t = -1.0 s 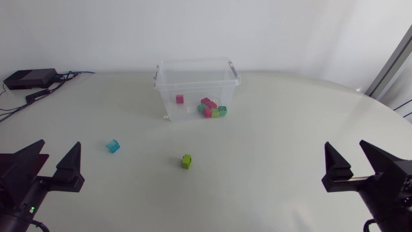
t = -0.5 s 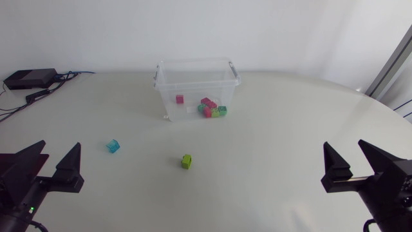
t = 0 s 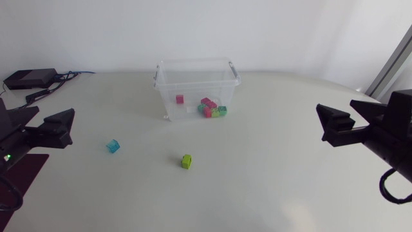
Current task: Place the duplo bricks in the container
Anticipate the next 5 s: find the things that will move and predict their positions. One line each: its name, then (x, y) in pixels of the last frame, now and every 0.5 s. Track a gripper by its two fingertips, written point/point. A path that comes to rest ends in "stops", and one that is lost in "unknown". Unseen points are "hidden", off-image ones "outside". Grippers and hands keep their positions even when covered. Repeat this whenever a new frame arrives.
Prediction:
translucent blue duplo brick: (113, 146) (113, 146) (115, 147) (116, 147) (120, 130) (124, 101) (133, 78) (147, 62) (167, 79) (186, 113) (188, 114)
lime green duplo brick: (187, 161) (187, 161) (187, 161) (187, 161) hidden hidden hidden (192, 167) hidden (221, 100) (222, 60)
robot's left gripper: (41, 112)/(79, 115) (78, 126)/(106, 128) (96, 138)/(118, 145) (112, 148)/(123, 154) (122, 141)/(125, 143) (124, 111)/(127, 113) (133, 74)/(136, 76) (146, 58)/(150, 59) (169, 64)/(173, 65) (163, 71)/(179, 76) (136, 61)/(157, 69)
robot's right gripper: (312, 110)/(347, 106) (272, 119)/(298, 117) (239, 146)/(258, 135) (210, 165)/(224, 147) (191, 164)/(202, 145) (184, 167)/(194, 148) (180, 170)/(189, 153) (185, 167)/(189, 160) (196, 149)/(201, 142) (221, 104)/(227, 98) (220, 59)/(227, 55)

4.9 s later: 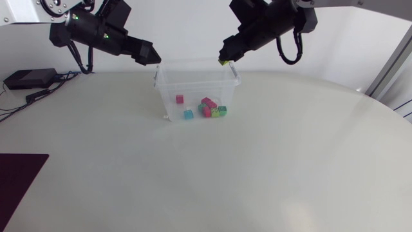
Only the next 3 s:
lime green duplo brick: (223, 60) (219, 61) (215, 84) (212, 103) stops
robot's left gripper: (142, 57)/(162, 65) (119, 68)/(142, 78) (102, 73)/(128, 85) (65, 77)/(96, 89) (46, 98)/(83, 111) (29, 116)/(71, 128) (31, 128)/(73, 137)
robot's right gripper: (220, 63)/(227, 58) (215, 62)/(222, 59) (202, 64)/(215, 58) (216, 55)/(240, 45) (280, 68)/(311, 58) (317, 105)/(355, 96) (326, 127)/(367, 119)

